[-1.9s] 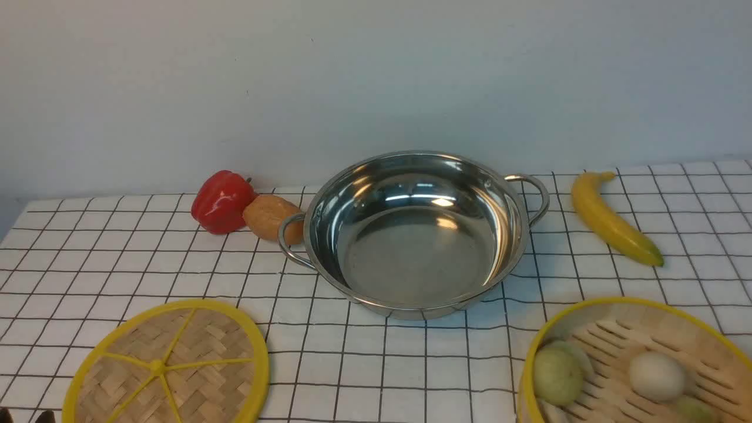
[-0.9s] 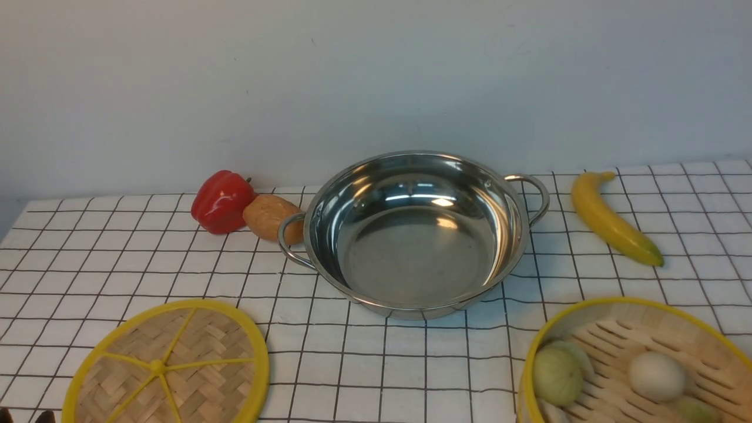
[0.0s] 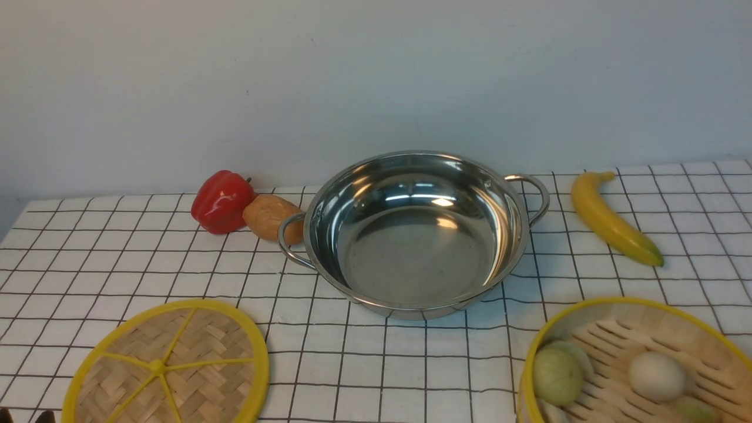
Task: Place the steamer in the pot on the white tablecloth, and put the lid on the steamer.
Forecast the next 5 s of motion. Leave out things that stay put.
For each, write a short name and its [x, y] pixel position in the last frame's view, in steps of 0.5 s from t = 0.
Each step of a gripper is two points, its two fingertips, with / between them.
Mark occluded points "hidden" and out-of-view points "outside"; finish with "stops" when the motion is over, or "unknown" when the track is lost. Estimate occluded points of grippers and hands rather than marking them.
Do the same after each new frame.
robot's left gripper: outside outside outside outside [8, 407]/[44, 407] outside outside outside/[36, 385] [29, 376]/[62, 382] [31, 370]/[64, 376] [33, 357]/[66, 362]

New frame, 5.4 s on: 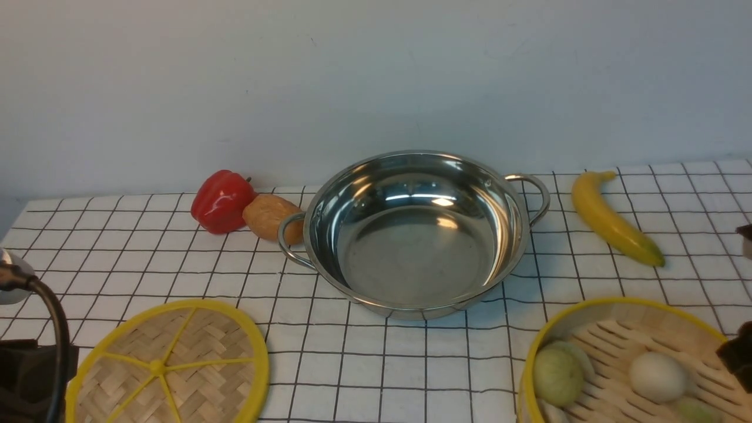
yellow-rimmed bamboo steamer with food: [656, 397] [656, 397] [658, 393] [652, 367] [624, 319] [534, 252] [448, 198] [426, 190] [428, 204] [429, 218] [425, 227]
robot's left gripper: [34, 356]/[67, 361] [34, 356]/[67, 361] [34, 356]/[67, 361] [34, 355]/[67, 361] [34, 354]/[67, 360] [42, 354]/[75, 358] [49, 354]/[81, 359] stops
robot's right gripper: outside [745, 393]/outside [746, 394]/outside outside [738, 324]/[745, 323] [611, 210]/[617, 208] [516, 152]/[521, 150] [489, 174]/[493, 172] [496, 181]/[500, 179] [492, 187]/[496, 185] [476, 184]/[490, 177]

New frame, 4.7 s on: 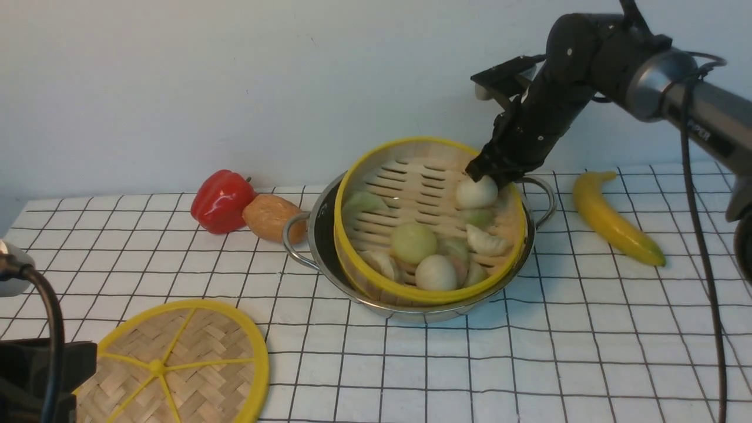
yellow-rimmed bamboo steamer with food: [430, 223] [422, 230] [418, 233] stops
robot's right gripper: [487, 188]/[494, 185] [472, 183]/[487, 176] [469, 186]/[484, 180] [467, 186]/[482, 180] [486, 89]/[502, 82] outside outside outside outside outside outside

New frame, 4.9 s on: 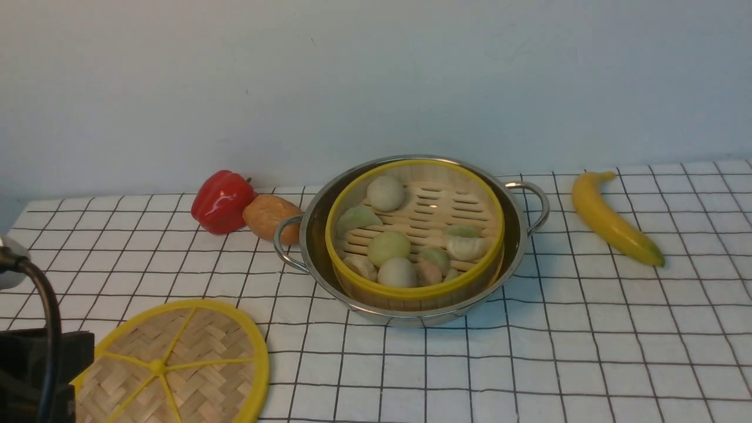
robot's left gripper: [52, 344]/[84, 348] [52, 344]/[84, 348] [52, 344]/[84, 348] [52, 344]/[84, 348] [52, 344]/[84, 348] [52, 343]/[84, 347] [43, 276]/[75, 277] [98, 340]/[125, 344] [119, 353]/[143, 357] [148, 362]/[168, 368] [161, 368]/[170, 370]

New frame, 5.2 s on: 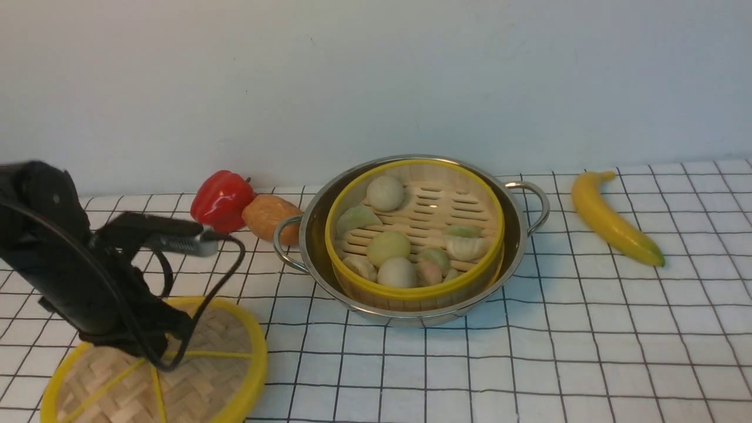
yellow-rimmed woven bamboo lid: [154, 372] [262, 283] [370, 194] [402, 204] [407, 205] [409, 196] [412, 201] [415, 209] [415, 215] [418, 216] [421, 210]
stainless steel pot: [412, 240] [412, 240] [412, 240] [412, 240] [412, 240] [412, 240] [412, 240] [412, 240] [412, 240] [416, 231] [418, 226]
robot's left gripper: [152, 356]/[161, 359] [218, 166]/[225, 172] [364, 144]/[367, 153] [401, 180]/[400, 190] [407, 175]/[406, 184] [407, 165]/[407, 174] [407, 178]/[405, 187] [413, 186]/[412, 195] [414, 189]/[412, 198] [420, 188]/[419, 197] [423, 182]/[421, 191]

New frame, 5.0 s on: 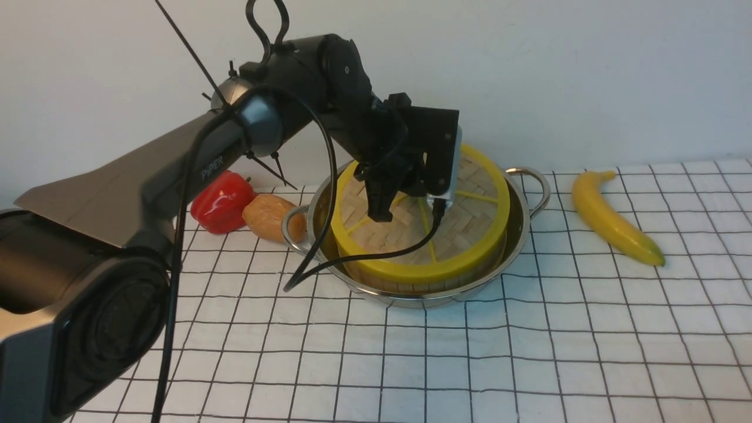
yellow-rimmed woven bamboo lid: [421, 210] [425, 190] [422, 189] [418, 195] [417, 193] [417, 190] [417, 191] [417, 193] stops
robot's left gripper: [423, 182]/[421, 191] [424, 165]/[423, 174] [423, 165]/[422, 174] [418, 168]/[417, 177] [415, 165]/[414, 174] [415, 166]/[414, 175] [416, 168]/[415, 177] [416, 165]/[415, 174] [418, 168]/[417, 177] [419, 177]/[418, 186] [419, 169]/[418, 179]

